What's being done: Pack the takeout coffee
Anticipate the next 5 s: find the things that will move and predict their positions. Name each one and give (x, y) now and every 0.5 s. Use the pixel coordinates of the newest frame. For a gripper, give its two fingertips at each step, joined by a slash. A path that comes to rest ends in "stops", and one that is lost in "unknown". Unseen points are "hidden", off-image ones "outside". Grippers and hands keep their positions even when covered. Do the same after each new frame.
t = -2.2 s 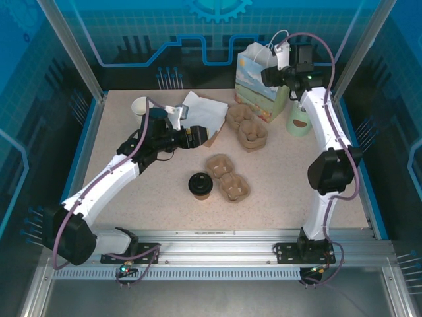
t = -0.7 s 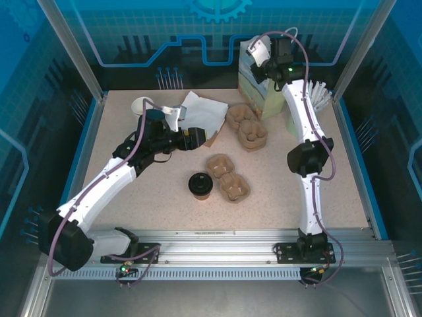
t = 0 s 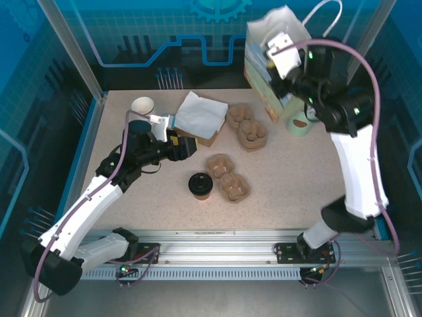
landscape-print paper bag: (280, 67) (287, 141) (280, 165) (266, 161) (263, 159) (265, 157) (267, 154) (266, 157) (262, 156) (256, 148) (256, 147)
robot's left gripper: (184, 140)/(197, 142) (182, 149)/(196, 150) (184, 150)/(197, 152) (186, 150)/(199, 152) stops
robot's right gripper: (271, 64)/(272, 64) (282, 149)/(282, 149) (266, 158)/(266, 158) (254, 151)/(254, 151) (253, 138)/(253, 138) (256, 135)/(256, 134) (254, 136)/(255, 136) (252, 146)/(252, 146) (253, 153)/(253, 153) (250, 149)/(251, 148) (252, 148)/(255, 140)

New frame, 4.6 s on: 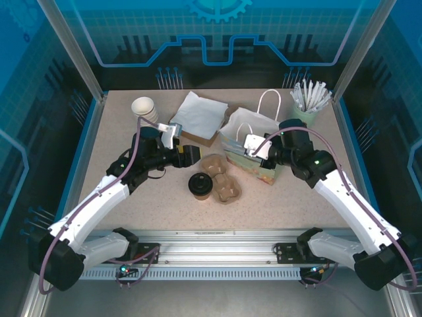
robot's left gripper: (189, 150)/(202, 151) (189, 150)/(202, 151) (187, 153)/(200, 154) (176, 159)/(190, 157) (174, 162)/(188, 160) (173, 162)/(187, 159) (174, 161)/(188, 158) (174, 160)/(188, 157) (176, 161)/(189, 159) stops
robot's right gripper: (251, 148)/(251, 146) (251, 150)/(256, 137) (255, 150)/(271, 133) (227, 188)/(240, 175) (221, 187)/(229, 180) (212, 184)/(220, 179) (215, 183)/(225, 176) stops

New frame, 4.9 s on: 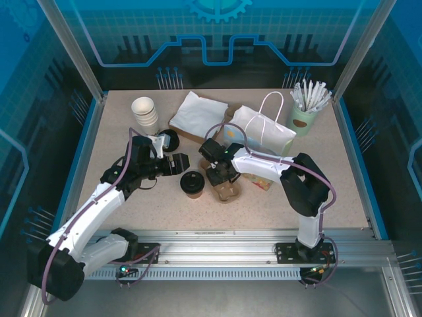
brown pulp cup carrier: (220, 178) (219, 172) (216, 158) (220, 123) (266, 93) (281, 98) (278, 106) (272, 110) (267, 112) (263, 113) (262, 115)
robot's left gripper: (175, 162)/(189, 160) (175, 163)/(189, 161) (169, 158)/(184, 157) (167, 149)/(181, 147) (200, 131)/(214, 131) (234, 118)/(246, 125) (252, 118)/(261, 127) (252, 122)/(259, 130) (245, 125)/(252, 133) (242, 125)/(249, 133) (232, 121)/(240, 128)
robot's right gripper: (215, 180)/(224, 175) (216, 177)/(222, 174) (211, 161)/(216, 158) (218, 123)/(224, 119) (269, 93)/(276, 90) (280, 102)/(287, 100) (277, 108)/(284, 106) (271, 110)/(277, 108) (263, 115)/(269, 112) (260, 114)/(265, 111) (259, 117)/(263, 113)

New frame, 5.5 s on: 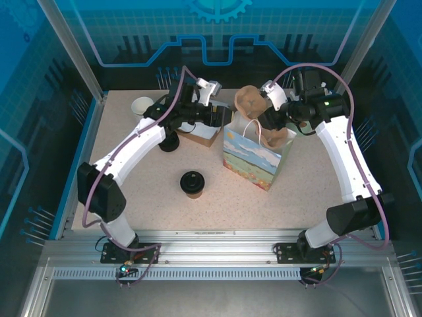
brown pulp cup carrier: (262, 118) (262, 120) (263, 123) (264, 127) (264, 130) (264, 133) (263, 135) (263, 136) (263, 136) (262, 138) (262, 140)
robot's right gripper: (259, 119)/(263, 115) (259, 122)/(264, 118) (261, 125)/(265, 120) (262, 129)/(266, 124) (262, 132)/(266, 127) (260, 136)/(264, 132) (261, 138)/(265, 133) (261, 139)/(265, 134) (261, 139)/(265, 135) (261, 141)/(265, 136) (260, 143)/(264, 138)

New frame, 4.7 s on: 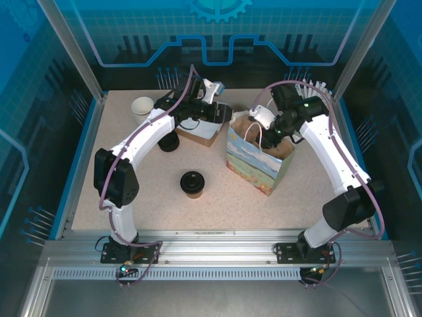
brown pulp cup carrier: (262, 139) (262, 141) (261, 143) (260, 147) (260, 149) (259, 152) (259, 156) (257, 159) (256, 162) stops
robot's left gripper: (223, 114)/(232, 116) (224, 113)/(234, 114) (217, 101)/(229, 103) (196, 112)/(210, 113) (191, 119)/(205, 121) (191, 123)/(205, 124) (190, 127)/(204, 129) (190, 128)/(204, 129) stops
robot's right gripper: (260, 142)/(263, 138) (259, 144)/(263, 139) (258, 146)/(262, 141) (256, 151)/(260, 147) (255, 152)/(259, 148) (255, 155)/(260, 151) (252, 159)/(257, 154) (251, 160)/(256, 156) (252, 163)/(256, 158) (252, 165)/(257, 160) (250, 166)/(258, 159)

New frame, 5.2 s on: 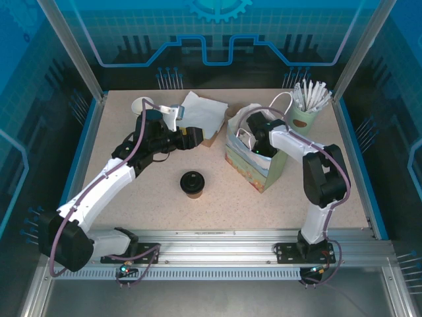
robot's left gripper: (189, 131)/(203, 132) (189, 131)/(203, 132) (189, 131)/(203, 132) (190, 131)/(204, 133) (190, 131)/(204, 133) (190, 132)/(204, 133) (175, 142)/(190, 142) (162, 167)/(176, 162) (150, 174)/(163, 166) stops
robot's right gripper: (249, 166)/(259, 157) (248, 156)/(260, 147) (245, 143)/(257, 133) (244, 130)/(258, 120) (251, 121)/(265, 109) (253, 108)/(268, 95) (221, 118)/(236, 101) (190, 177)/(203, 158) (187, 186)/(200, 166) (186, 188)/(198, 169) (187, 188)/(197, 171)

